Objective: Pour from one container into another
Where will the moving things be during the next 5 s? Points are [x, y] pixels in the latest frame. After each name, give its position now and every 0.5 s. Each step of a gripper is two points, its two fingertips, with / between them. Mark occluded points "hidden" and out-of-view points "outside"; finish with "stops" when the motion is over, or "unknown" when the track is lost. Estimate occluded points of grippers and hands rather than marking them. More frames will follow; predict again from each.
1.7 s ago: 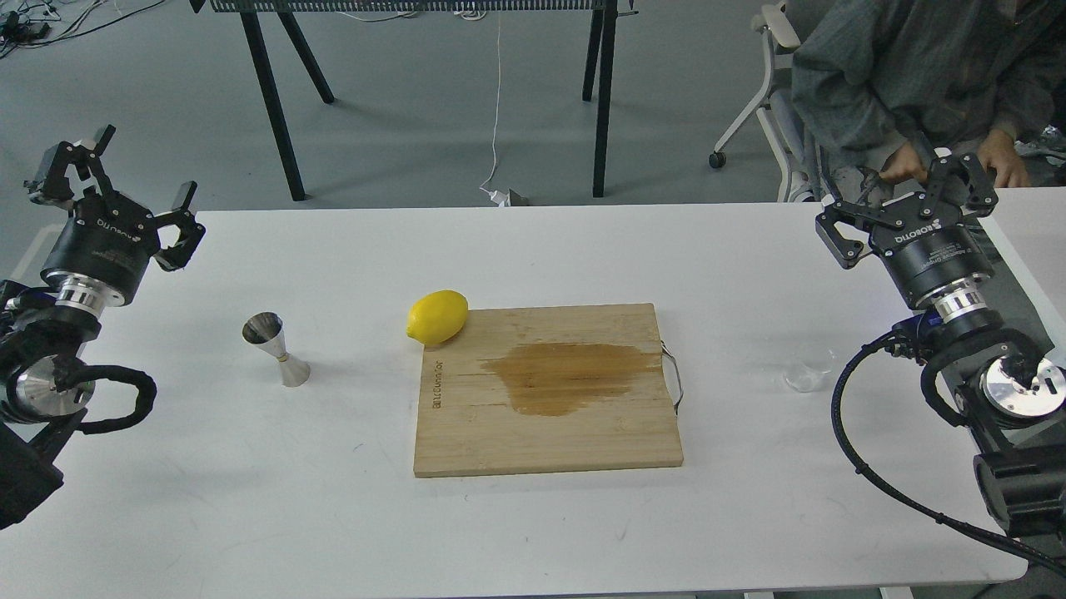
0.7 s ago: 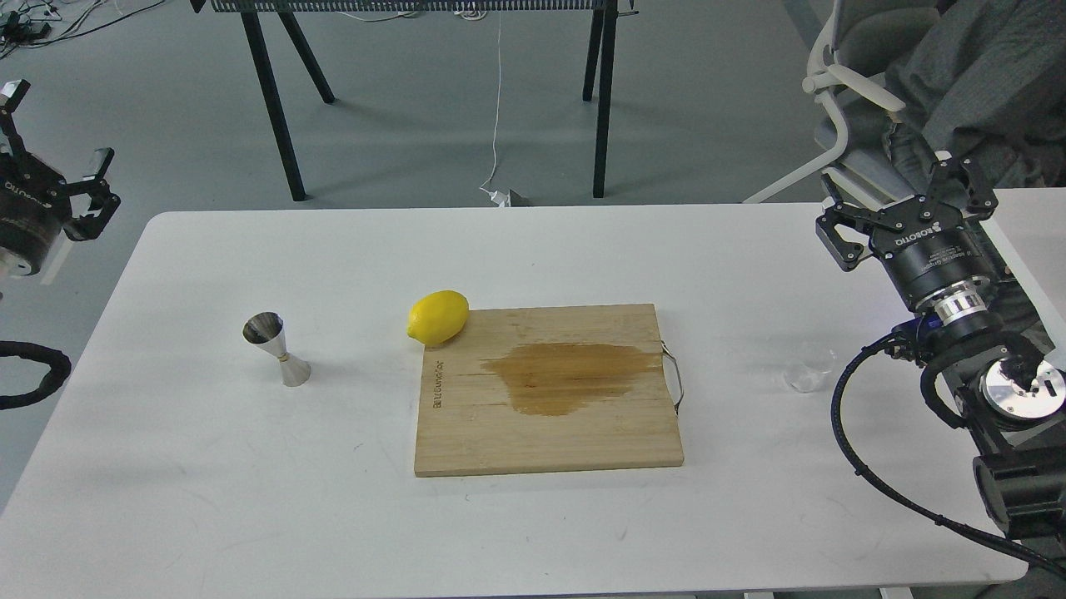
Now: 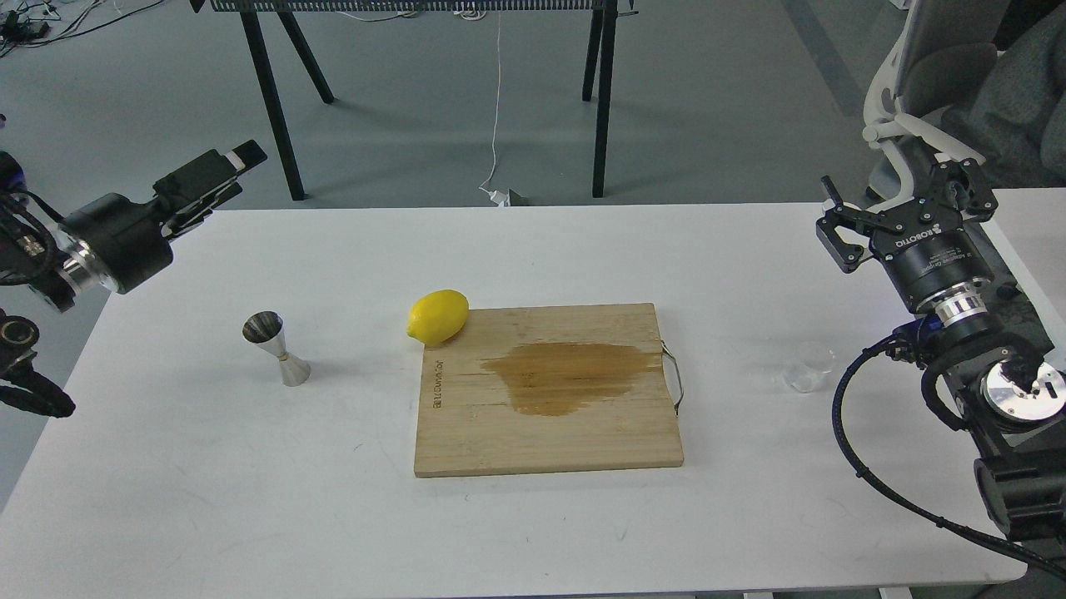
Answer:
robot's left gripper: [263, 161]/[235, 186] [255, 229]/[212, 238] [255, 305]/[206, 305] [281, 359]/[232, 358] [276, 380]/[226, 382] [299, 363]/[249, 364] [311, 355]/[261, 356] [325, 348]/[275, 348] [330, 336]/[281, 336] [329, 338]/[290, 337] [313, 340]/[294, 339]
robot's right gripper: [916, 143]/[832, 177] [908, 148]/[825, 184] [908, 151]/[826, 187] [908, 153]/[826, 188] [911, 157]/[828, 192] [912, 156]/[829, 191] [913, 156]/[830, 191] [916, 162]/[833, 196] stops

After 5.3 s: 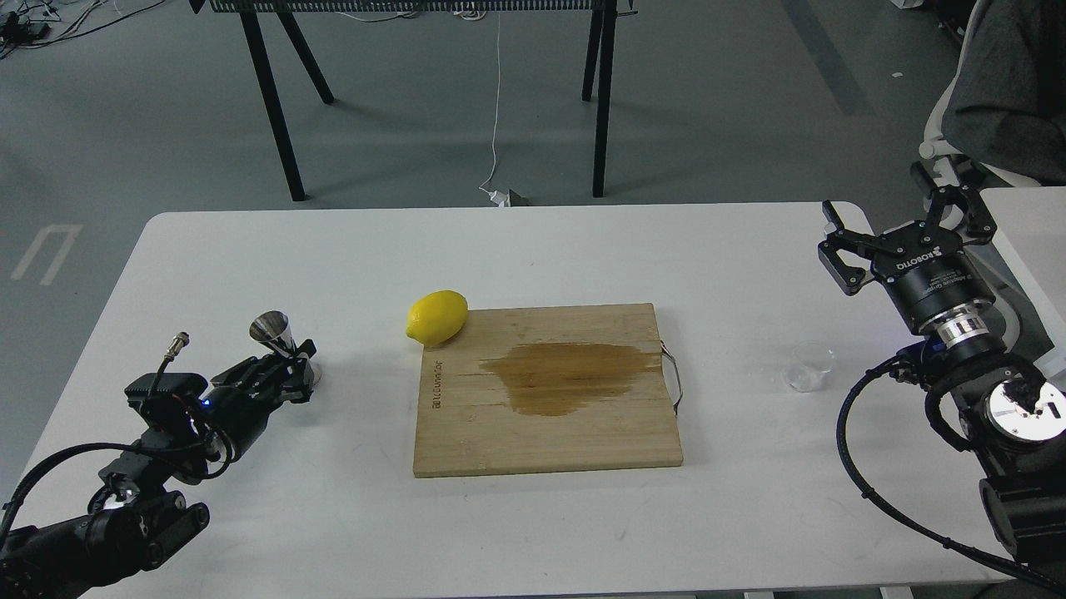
steel jigger: [285, 348] [285, 341] [369, 269] [453, 197] [537, 263] [541, 317] [537, 333] [539, 336] [542, 356] [543, 363] [544, 364]
robot's left gripper: [310, 348]/[300, 347] [305, 335]/[300, 335] [314, 258]/[309, 257] [464, 182]/[459, 180] [569, 275]/[565, 271] [559, 323]/[555, 319] [555, 338]/[550, 334] [562, 341]/[551, 332] [565, 362]/[550, 350] [575, 374]/[539, 344] [583, 386]/[544, 355]
robot's right gripper: [914, 167]/[832, 200] [914, 167]/[832, 201] [914, 167]/[832, 201] [916, 139]/[833, 175] [909, 145]/[829, 182] [909, 147]/[829, 185] [907, 149]/[827, 186] stops

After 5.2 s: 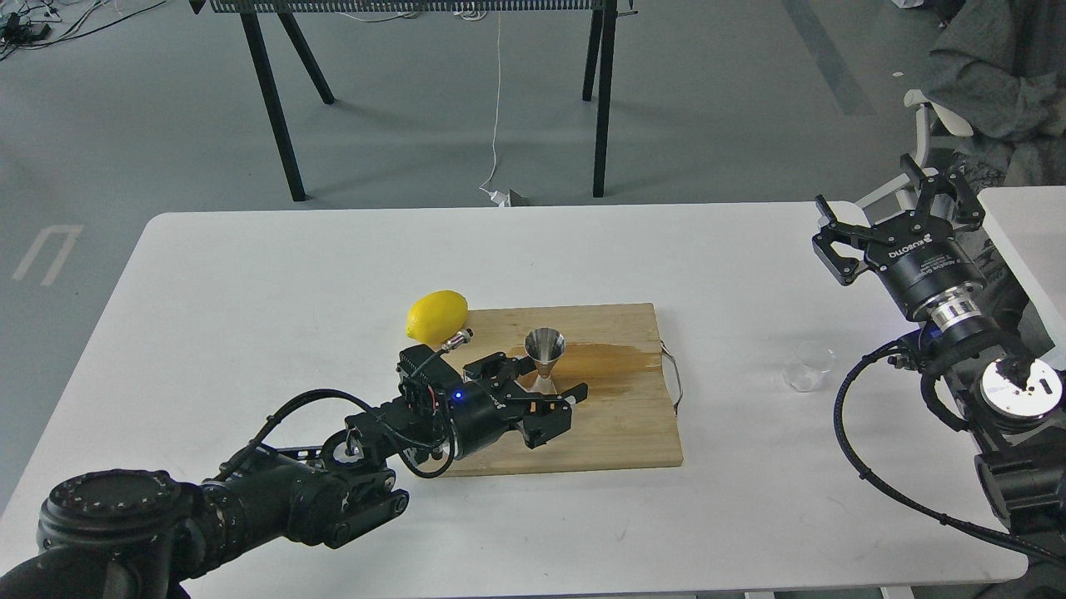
robot's left gripper: [585, 394]/[546, 362] [583, 393]/[544, 363] [579, 388]/[540, 359] [564, 385]/[525, 357] [551, 391]/[512, 363] [528, 381]/[489, 357] [485, 353]/[446, 332] [423, 274]/[388, 275] [383, 195]/[378, 237] [275, 125]/[309, 184] [273, 135]/[309, 194]
robot's right gripper: [904, 159]/[825, 195] [902, 157]/[823, 194] [903, 157]/[824, 193] [902, 157]/[823, 193] [902, 158]/[823, 194] [902, 158]/[824, 195] [901, 157]/[823, 194] [899, 149]/[820, 187] [921, 136]/[837, 165] [954, 186]/[869, 204] [936, 266]/[859, 277]

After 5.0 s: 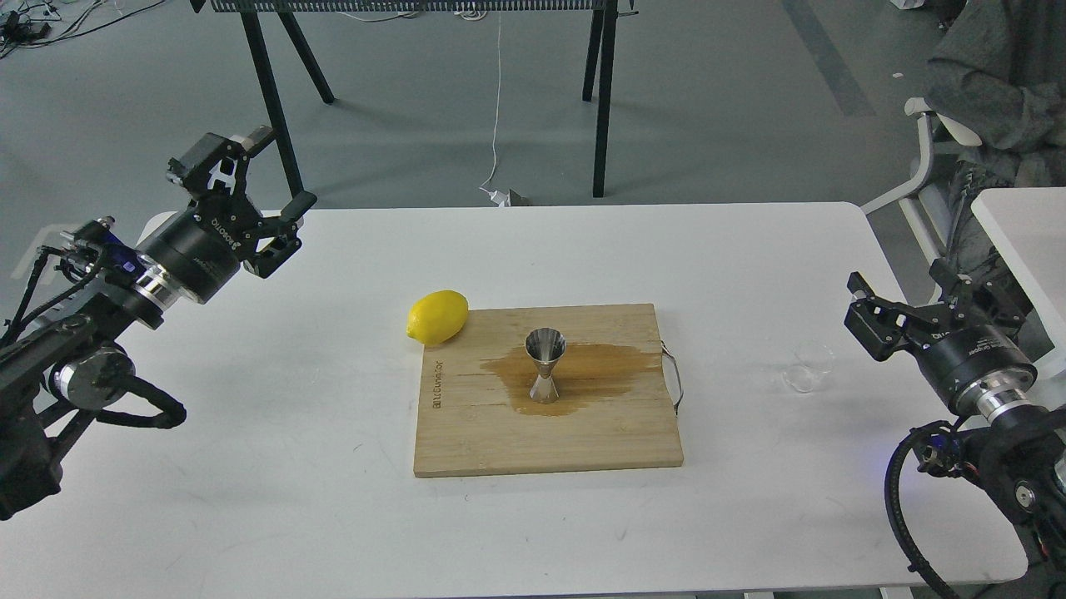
small clear glass cup: [808, 369] [808, 369] [808, 369] [808, 369] [808, 369] [808, 369] [809, 368] [811, 366] [802, 348] [794, 324] [757, 291]
robot's left gripper: [273, 135]/[308, 194] [269, 134]/[308, 194] [270, 141]/[308, 201] [269, 145]/[307, 204] [269, 151]/[307, 210] [268, 153]/[306, 212] [266, 157]/[304, 216] [263, 160]/[301, 219] stops
robot's right gripper: [934, 270]/[858, 280] [908, 372]/[839, 380] [889, 376]/[822, 384] [863, 384]/[799, 393] [863, 381]/[800, 389] [852, 376]/[790, 384] [842, 363]/[786, 370] [824, 360]/[784, 366] [811, 360]/[781, 366] [801, 343]/[774, 349] [758, 268]/[732, 285]

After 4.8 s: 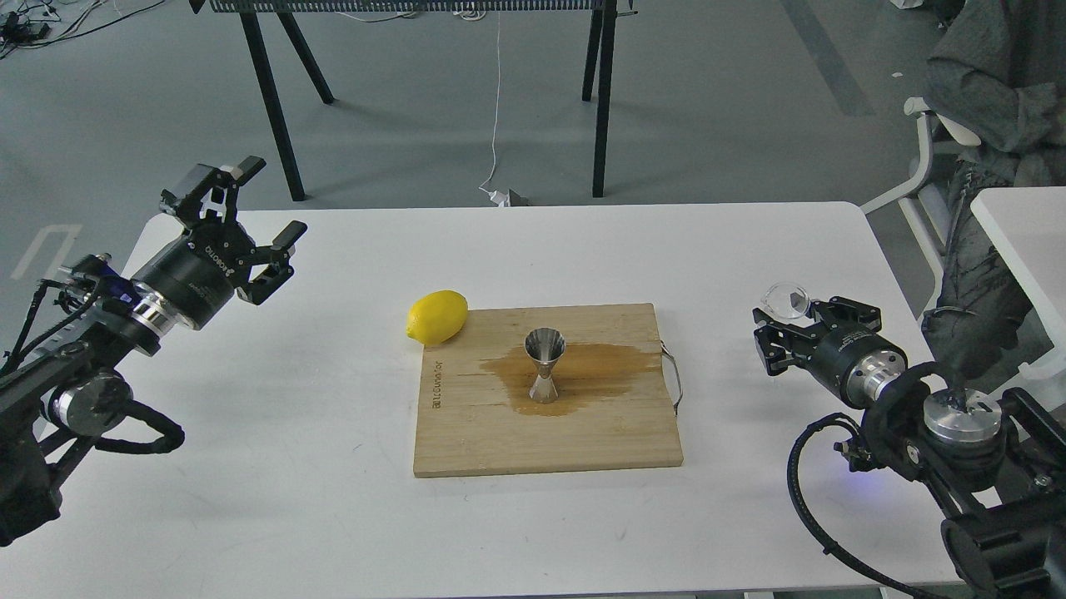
small clear glass cup: [788, 308] [692, 264] [621, 260] [570, 280] [556, 289] [556, 308] [556, 314] [558, 315] [558, 317] [551, 316] [546, 314]
robot's right gripper: [786, 289]/[759, 302] [689, 235]/[668, 259] [611, 231]/[599, 261] [564, 250]/[560, 281] [550, 258]/[555, 287] [545, 274]/[556, 300] [543, 280]/[557, 304] [542, 282]/[559, 303] [543, 284]/[562, 302] [531, 292]/[551, 309] [526, 287]/[547, 302]

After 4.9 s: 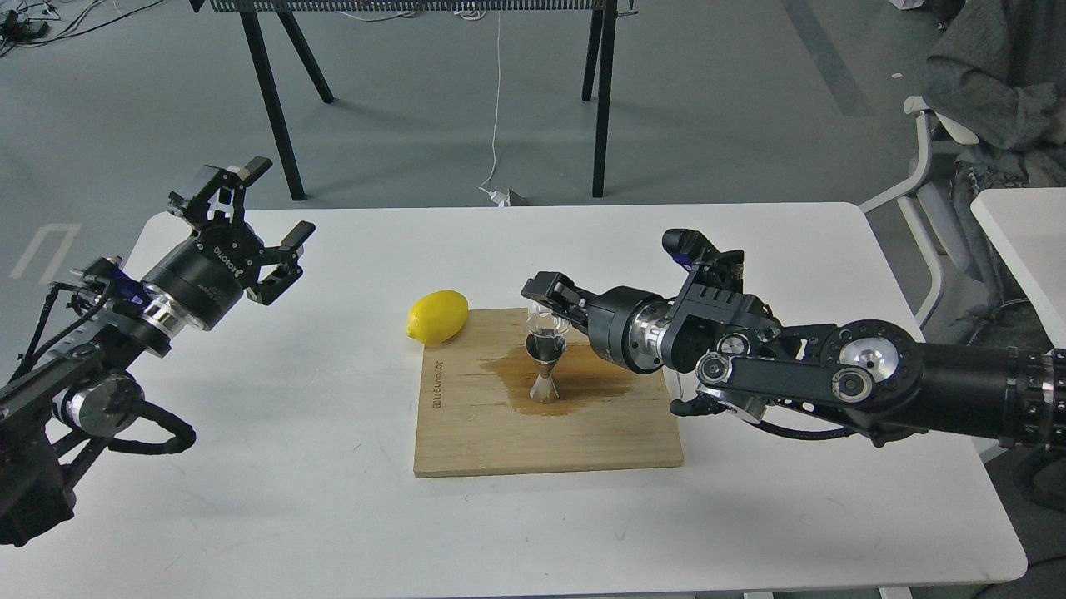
small clear glass cup: [548, 314] [540, 313] [538, 300] [540, 304] [552, 295] [628, 270] [772, 288] [835, 340] [830, 360] [812, 365] [808, 367]
robot's right gripper: [528, 288]/[549, 304] [520, 289]/[542, 302] [518, 285]/[542, 297] [518, 290]/[542, 301] [536, 278]/[557, 294] [627, 237]/[621, 267] [789, 259]/[762, 280] [848, 336]/[818, 344] [830, 350]/[795, 357] [830, 356]/[783, 365] [836, 359]/[775, 372]

